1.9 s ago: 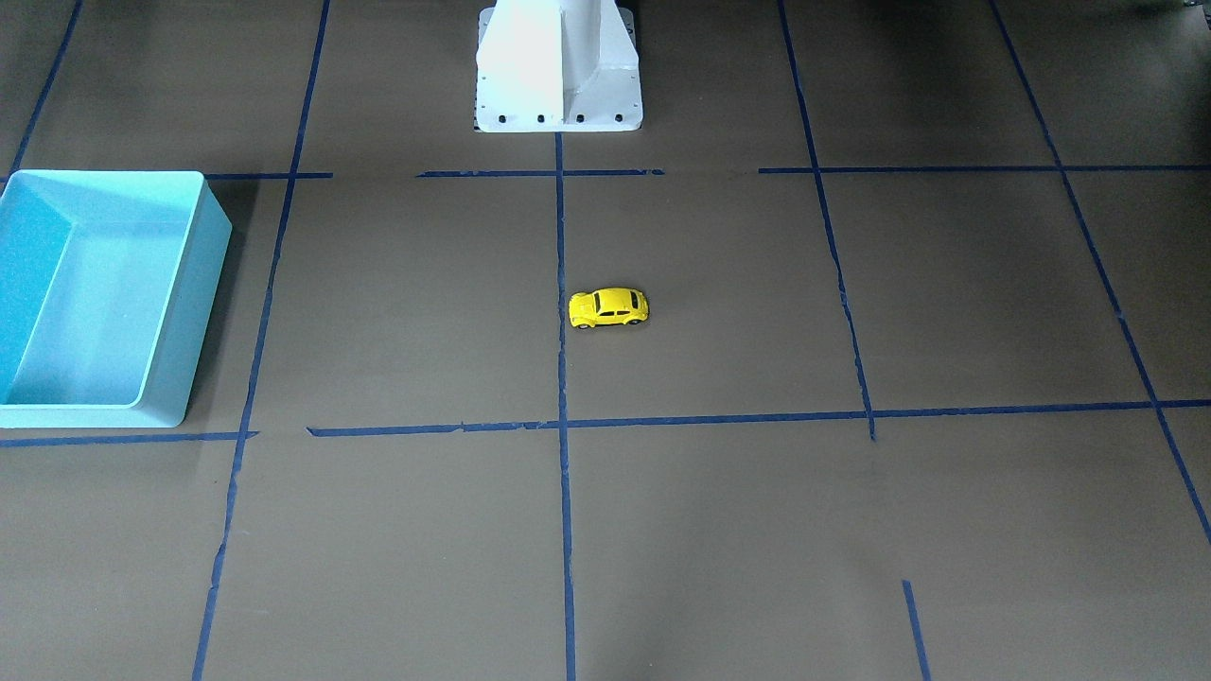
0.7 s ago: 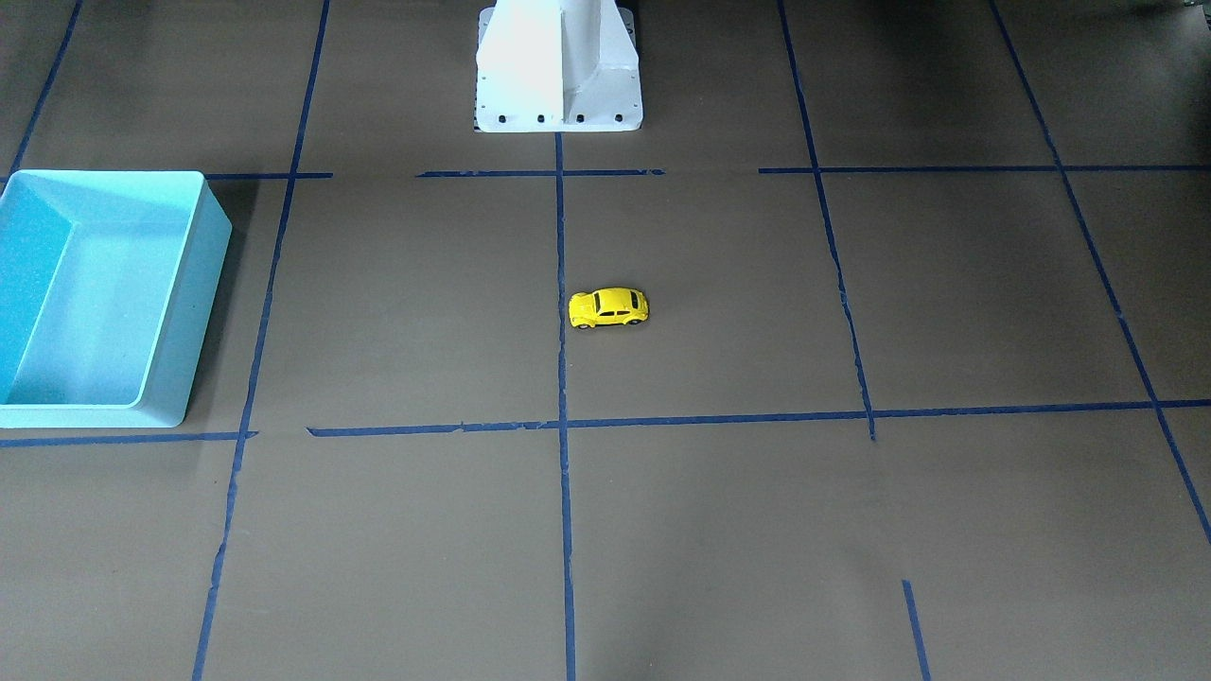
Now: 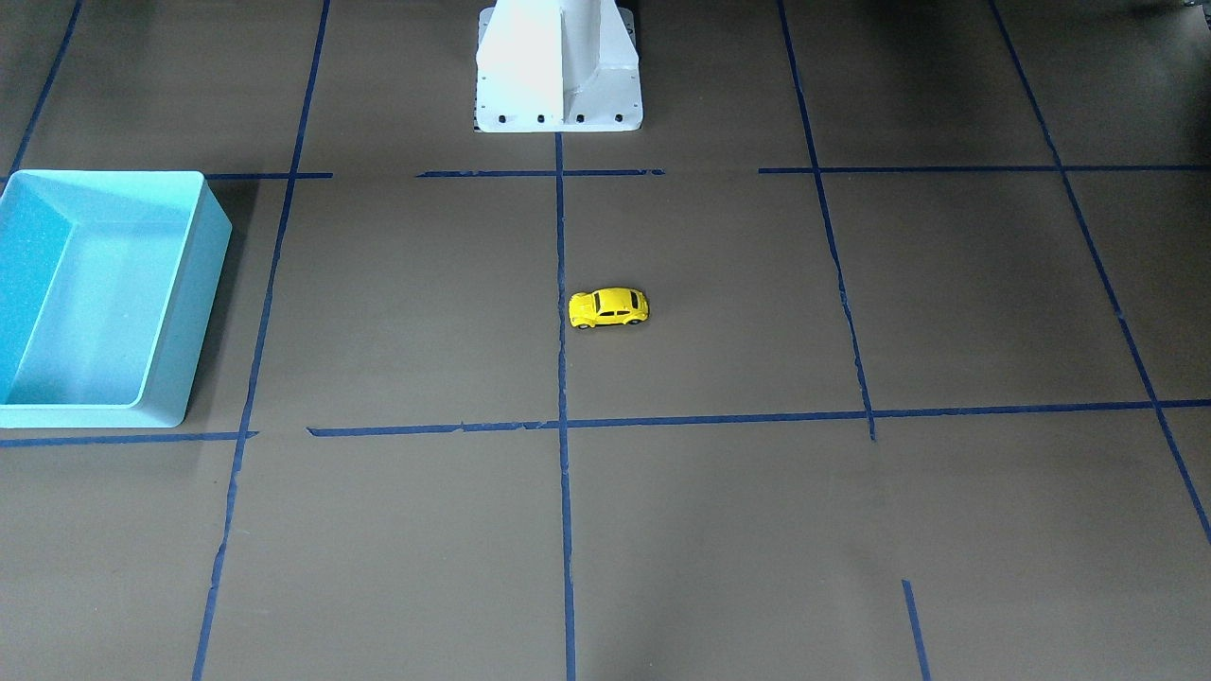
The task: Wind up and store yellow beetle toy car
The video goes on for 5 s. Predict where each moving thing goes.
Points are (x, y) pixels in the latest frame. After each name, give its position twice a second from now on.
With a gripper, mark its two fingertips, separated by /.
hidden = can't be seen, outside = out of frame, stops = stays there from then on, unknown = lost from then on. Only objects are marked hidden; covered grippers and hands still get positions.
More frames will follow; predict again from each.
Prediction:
robot's left gripper: outside outside (1193, 307)/(1112, 272) (981, 312)/(918, 256) (759, 274)/(726, 210) (648, 238)/(625, 175) (633, 267)/(620, 205) (632, 310)/(621, 252) (619, 325)/(605, 271) (620, 331)/(605, 277) (622, 338)/(608, 286)

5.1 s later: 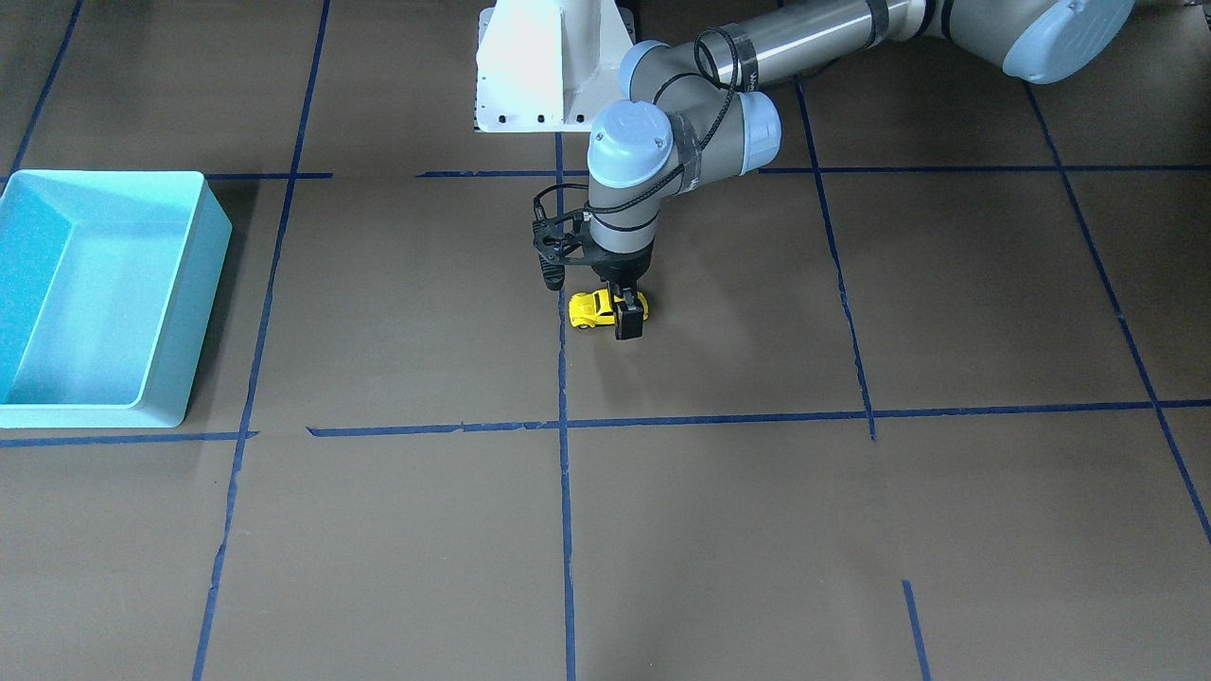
yellow beetle toy car: (607, 308) (607, 317) (607, 325) (605, 332) (596, 335) stops
robot's left gripper: (621, 338)/(608, 287) (613, 327)/(607, 301) (611, 336)/(608, 309) (608, 355)/(606, 328) (597, 358)/(597, 330) stops

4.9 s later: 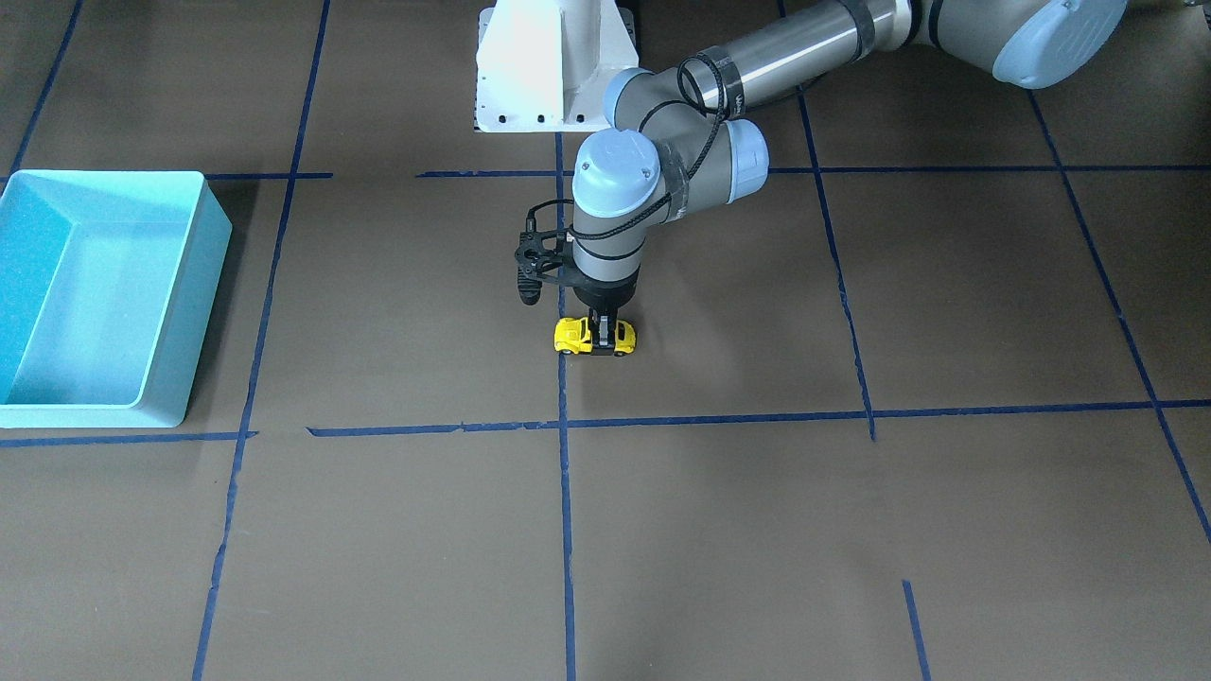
yellow beetle toy car: (594, 337) (599, 336) (603, 335) (611, 335) (618, 335) (622, 333) (629, 331) (637, 330) (643, 328) (650, 327) (655, 327)
robot's left gripper: (598, 354)/(598, 326) (603, 354)/(602, 326) (607, 353)/(606, 325) (614, 351)/(613, 324) (621, 351)/(620, 324) (626, 351)/(625, 323) (635, 349)/(634, 321) (642, 346)/(641, 319) (649, 344)/(647, 318) (653, 346)/(652, 319) (662, 345)/(660, 318)

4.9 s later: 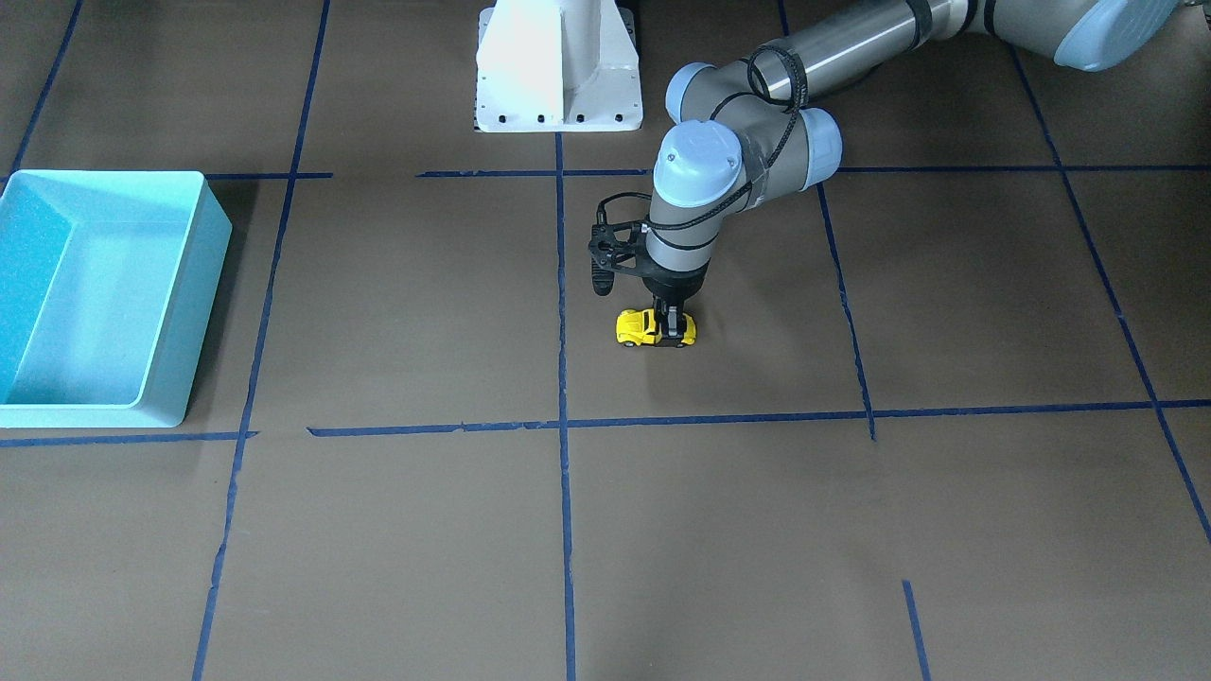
yellow beetle toy car: (657, 327) (650, 324) (644, 322) (583, 320) (399, 322) (314, 323) (255, 323) stops
robot's left gripper: (660, 345)/(659, 318) (667, 343)/(665, 316) (673, 341)/(671, 314) (674, 348)/(670, 295) (677, 349)/(673, 295) (678, 349)/(674, 295) (694, 357)/(689, 302) (814, 409)/(789, 348) (1046, 429)/(986, 368) outside/(1135, 334) outside
robot's right gripper: outside outside outside outside outside outside outside outside (47, 285)/outside (143, 270)/(76, 344) (241, 243)/(215, 309)

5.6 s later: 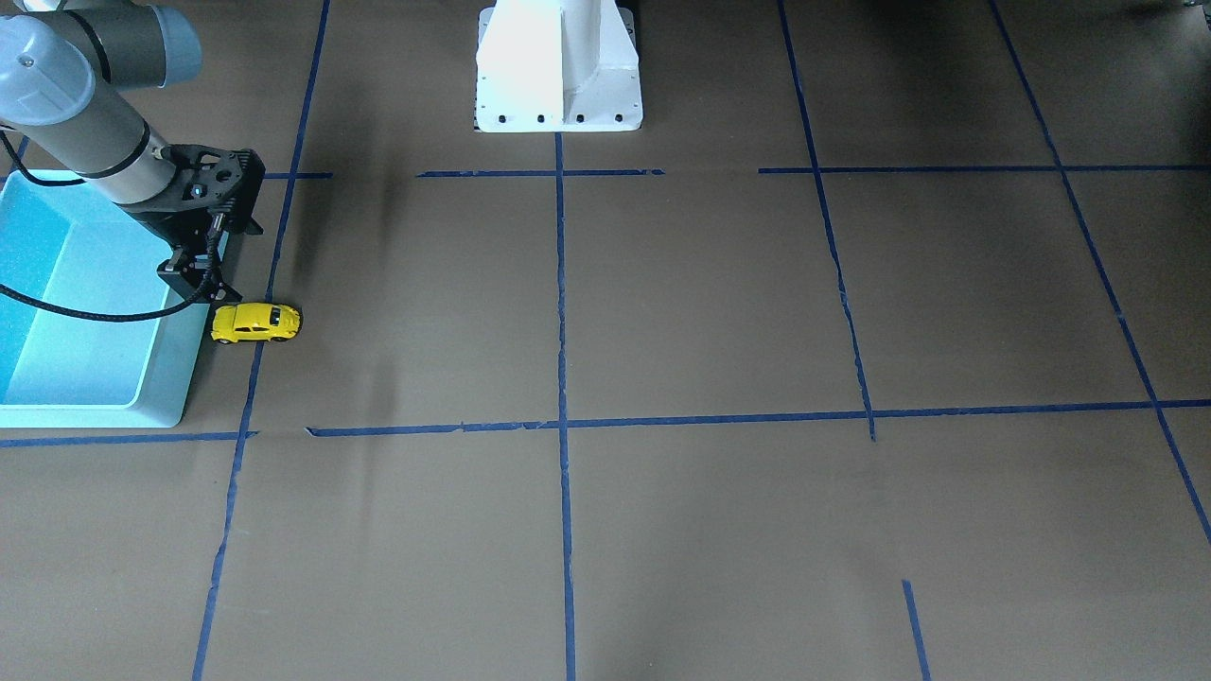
yellow beetle toy car: (255, 323) (255, 323) (256, 323) (257, 323) (259, 321) (265, 314) (270, 307) (224, 295) (143, 280) (61, 264) (49, 275)
robot's right gripper: (262, 242)/(245, 303) (255, 262)/(239, 321) (257, 282)/(242, 340) (263, 287)/(250, 344) (261, 292)/(248, 349) (271, 286)/(260, 342) (277, 301)/(272, 329) (295, 292)/(289, 322) (220, 239)/(208, 273) (73, 243)/(60, 277) (34, 274)/(21, 306)

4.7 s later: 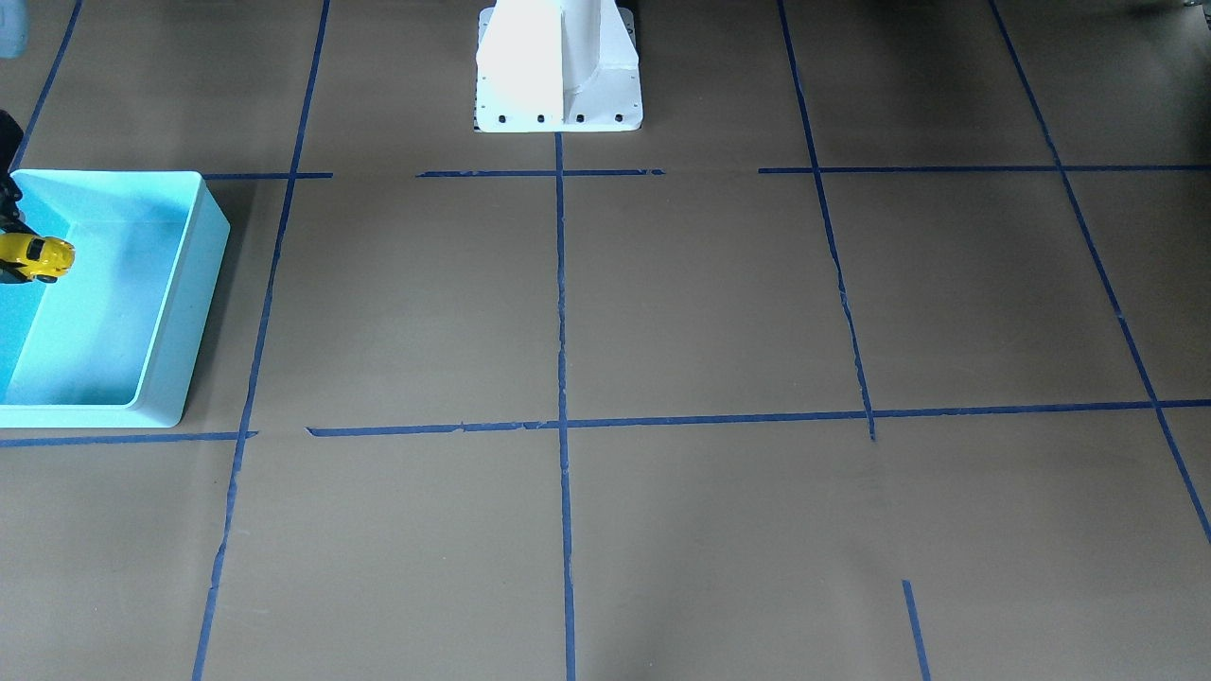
yellow beetle toy car: (27, 257) (66, 289) (98, 307) (113, 298) (128, 289) stops
robot's right gripper: (40, 251)/(27, 285) (58, 294)/(45, 325) (132, 299)/(119, 328) (143, 282)/(131, 311) (148, 274)/(136, 305) (148, 247)/(126, 305) (26, 227)/outside outside outside outside outside

